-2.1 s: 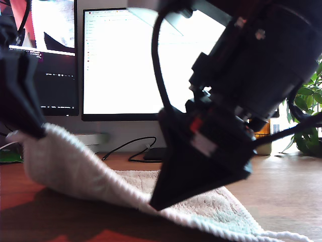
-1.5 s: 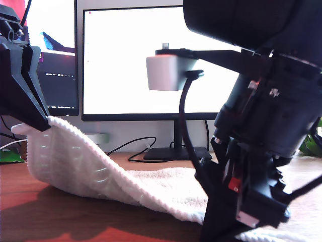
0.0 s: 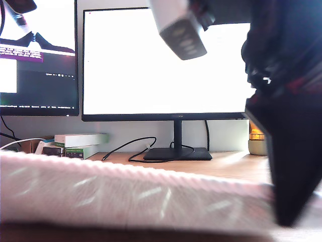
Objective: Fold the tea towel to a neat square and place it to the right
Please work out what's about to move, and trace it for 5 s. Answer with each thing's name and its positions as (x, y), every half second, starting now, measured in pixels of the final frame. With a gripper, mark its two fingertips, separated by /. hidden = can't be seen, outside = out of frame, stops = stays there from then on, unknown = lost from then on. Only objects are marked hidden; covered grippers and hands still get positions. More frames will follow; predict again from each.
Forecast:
pink tea towel: (141, 201) (140, 202) (137, 199) (132, 191) (131, 195) (130, 197) (130, 199) (130, 202) stops
left gripper: outside outside outside (28, 154)/(35, 151) (38, 165)/(44, 161) (49, 172)/(55, 169) (49, 178)/(55, 175) (48, 169)/(54, 166) (49, 149)/(55, 146) (50, 134)/(55, 130) (48, 138)/(53, 135)
right gripper: (288, 226)/(277, 222) (300, 222)/(289, 218) (238, 174)/(231, 170) (214, 162)/(209, 159) (208, 177)/(203, 174) (206, 177)/(201, 174) (204, 183)/(199, 180) (200, 183)/(195, 180) (190, 161)/(186, 157) (185, 147)/(182, 143) (197, 166)/(194, 162)

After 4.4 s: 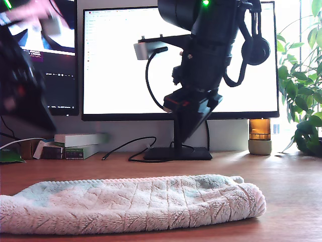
left gripper: (50, 133)/(56, 130) (49, 137)/(54, 134) (47, 142)/(52, 138) (49, 142)/(54, 139) (50, 140)/(55, 136) (44, 171)/(49, 166) (23, 196)/(31, 191) (23, 197)/(30, 192) (23, 198)/(30, 194) (23, 199)/(30, 195) (33, 204)/(40, 201)
right gripper: (182, 143)/(179, 139) (195, 162)/(192, 158) (207, 181)/(204, 178) (228, 196)/(224, 192) (238, 207)/(232, 205) (222, 188)/(216, 184) (216, 176)/(211, 172) (213, 177)/(208, 173) (209, 177)/(205, 173) (206, 178)/(202, 174) (210, 196)/(204, 193)

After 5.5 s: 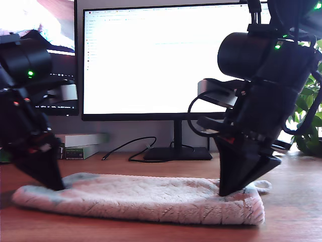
pink tea towel: (142, 197) (157, 198) (154, 202) (147, 203) stops
left gripper: (58, 191)/(64, 189) (88, 184)/(94, 181) (124, 177)/(129, 175) (145, 174)/(148, 173) (147, 161)/(151, 160) (146, 146)/(150, 144) (141, 126)/(144, 123) (128, 101)/(132, 96) (114, 75)/(119, 70) (105, 65)/(109, 59) (99, 78)/(104, 71)
right gripper: (223, 197)/(219, 195) (222, 207)/(216, 203) (205, 225)/(195, 222) (167, 236)/(156, 232) (168, 220)/(158, 216) (179, 199)/(172, 194) (185, 180)/(178, 175) (182, 165)/(174, 159) (179, 150)/(170, 143) (178, 145)/(167, 138) (181, 154)/(169, 149)

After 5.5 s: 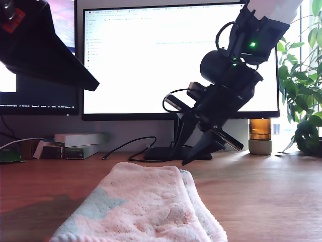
pink tea towel: (146, 203) (146, 203) (146, 203) (146, 203) (147, 200) (148, 201) (150, 201) stops
left gripper: (94, 91)/(99, 84) (94, 92)/(99, 85) (94, 92)/(99, 85) (92, 95)/(97, 88) (91, 96)/(96, 90) (90, 97)/(96, 90) (90, 98)/(95, 91) (89, 99)/(95, 93) (90, 100)/(96, 94) (110, 141)/(115, 135) (105, 158)/(109, 154)
right gripper: (183, 164)/(170, 159) (180, 169)/(167, 162) (179, 172)/(166, 168) (175, 171)/(167, 169) (168, 158)/(164, 159) (178, 164)/(174, 163) (188, 168)/(183, 167) (193, 167)/(181, 166) (201, 159)/(185, 157) (214, 163)/(202, 162) (192, 147)/(189, 146)

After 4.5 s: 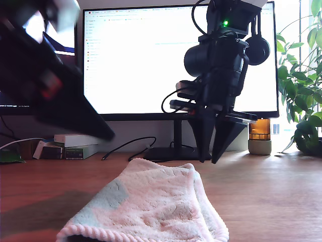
left gripper: (110, 141)/(115, 135) (105, 158)/(109, 154) (106, 167)/(110, 163) (114, 171)/(117, 168) (121, 175)/(124, 173) (126, 177)/(129, 176) (127, 177)/(130, 176) (127, 177)/(130, 176) stops
right gripper: (214, 163)/(202, 162) (192, 147)/(189, 146) (179, 104)/(176, 103) (185, 123)/(180, 121) (190, 142)/(185, 140) (197, 162)/(188, 158) (204, 184)/(187, 177) (210, 206)/(186, 197) (207, 218)/(183, 210) (201, 216)/(183, 210) (195, 213)/(188, 212)

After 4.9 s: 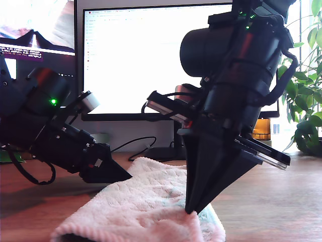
pink tea towel: (150, 201) (149, 201) (158, 200) (163, 199) (164, 199) (162, 200) (162, 200) stops
left gripper: (129, 178)/(132, 176) (131, 179)/(134, 177) (131, 179)/(134, 177) (131, 179)/(134, 177) (131, 179)/(134, 177) (129, 174)/(133, 171) (127, 157)/(130, 153) (128, 164)/(132, 160) (138, 205)/(142, 200) (133, 210)/(137, 205) (129, 213)/(134, 209)
right gripper: (195, 213)/(188, 212) (196, 214)/(189, 213) (213, 199)/(207, 198) (224, 198)/(217, 198) (230, 202)/(217, 201) (231, 203)/(214, 201) (229, 203)/(208, 198) (221, 178)/(202, 171) (214, 157)/(199, 149) (207, 174)/(193, 166) (199, 177)/(186, 169)

